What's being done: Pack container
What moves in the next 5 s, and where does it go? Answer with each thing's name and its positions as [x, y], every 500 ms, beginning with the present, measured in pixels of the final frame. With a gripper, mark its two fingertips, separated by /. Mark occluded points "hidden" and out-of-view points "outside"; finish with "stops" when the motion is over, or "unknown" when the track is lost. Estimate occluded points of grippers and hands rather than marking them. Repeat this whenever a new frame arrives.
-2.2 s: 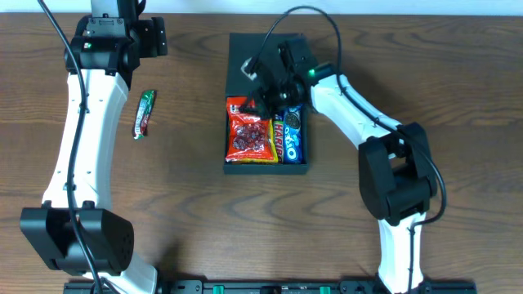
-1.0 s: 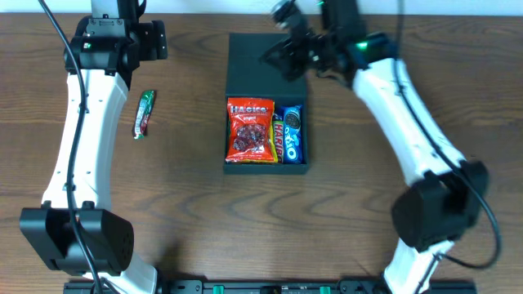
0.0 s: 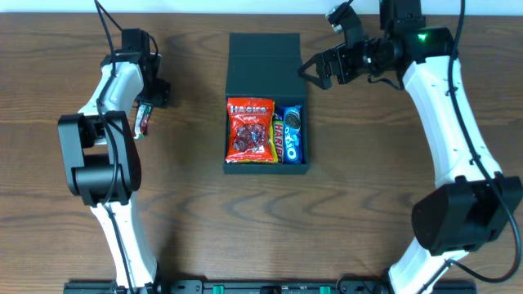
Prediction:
green candy bar: [144, 114] [148, 107] [153, 100] [218, 85] [276, 121] [283, 137] stops
dark green box lid: [266, 65] [266, 65] [266, 65] [266, 65] [266, 65] [266, 65] [266, 65] [266, 65] [266, 65] [267, 57] [268, 49]
left gripper: [155, 105]/[139, 101] [157, 95]/[144, 93] [158, 86]/[148, 86] [220, 70]/[212, 70] [281, 105]/[272, 105] [279, 91]/[268, 91] [261, 42]/[247, 42] [192, 46]/[179, 56] [219, 76]/[214, 79] [220, 67]/[216, 70] [222, 58]/[218, 62]
right gripper: [298, 71]/[325, 88] [329, 64]/[355, 84] [359, 57]/[385, 81] [382, 54]/[407, 80] [413, 56]/[437, 83] [421, 60]/[444, 87] [413, 65]/[435, 90] [321, 81]/[337, 93] [315, 91]/[327, 99] [315, 76]/[322, 86] [315, 61]/[318, 72]

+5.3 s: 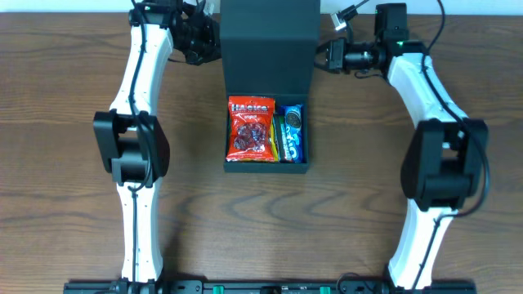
dark green box lid: [269, 44] [268, 84] [267, 124] [267, 131] stops
left gripper: [222, 52]/[220, 56] [207, 59]/[205, 64] [193, 66]/[189, 71] [172, 97]/[171, 116] [168, 155]/[167, 185] [175, 204]/[174, 237] [160, 190]/[165, 228] [148, 179]/[158, 220] [148, 178]/[160, 216] stops
right gripper: [315, 51]/[315, 65] [324, 65]/[331, 78] [334, 79]/[347, 91] [349, 127]/[371, 153] [352, 188]/[378, 225] [340, 226]/[365, 267] [339, 226]/[365, 267] [339, 225]/[365, 267] [339, 225]/[365, 267] [339, 225]/[365, 267] [341, 221]/[365, 262]

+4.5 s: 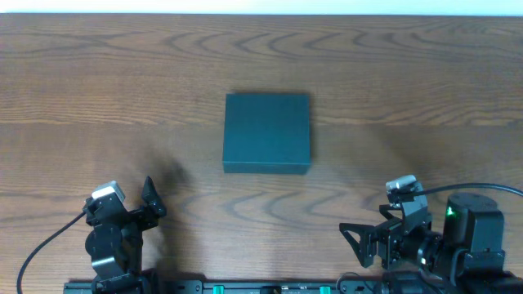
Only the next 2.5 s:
right gripper: [339, 225]/[365, 267] [341, 221]/[365, 262] [342, 212]/[357, 251] [336, 211]/[347, 249] stops

